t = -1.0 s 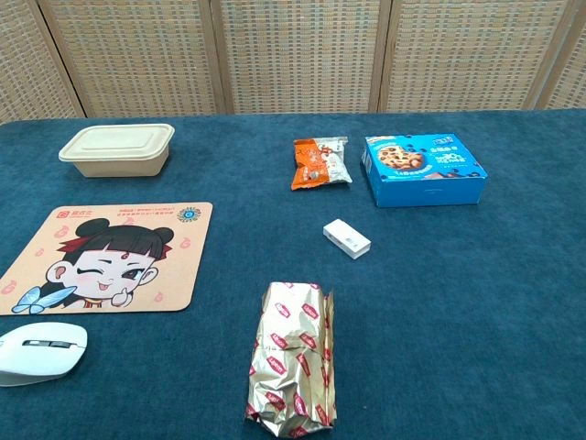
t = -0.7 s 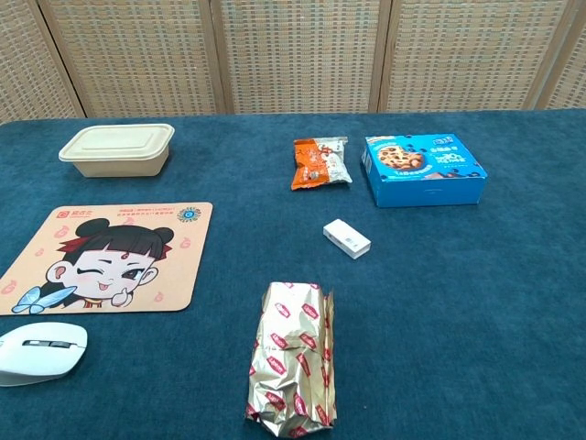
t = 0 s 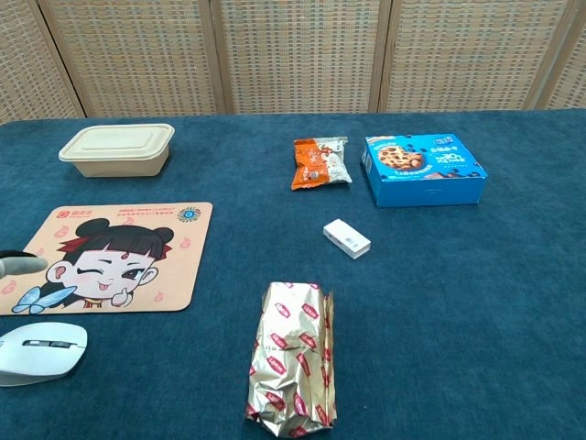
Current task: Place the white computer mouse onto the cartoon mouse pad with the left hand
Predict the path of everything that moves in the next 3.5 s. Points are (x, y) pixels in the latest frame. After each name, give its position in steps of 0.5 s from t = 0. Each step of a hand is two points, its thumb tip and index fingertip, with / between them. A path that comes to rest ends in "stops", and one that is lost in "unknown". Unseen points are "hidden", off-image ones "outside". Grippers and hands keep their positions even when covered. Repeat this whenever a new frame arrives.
white computer mouse: (38, 354) (35, 355) (29, 330) (32, 259) (56, 236) (90, 245) (107, 247) (115, 248)
left robot hand: (47, 264)/(37, 257) (61, 316)/(66, 289) (30, 361)/(62, 300) (46, 277)/(56, 233) (80, 240)/(70, 214) (114, 245)/(95, 218) (127, 240)/(100, 199) (95, 180)/(71, 109)

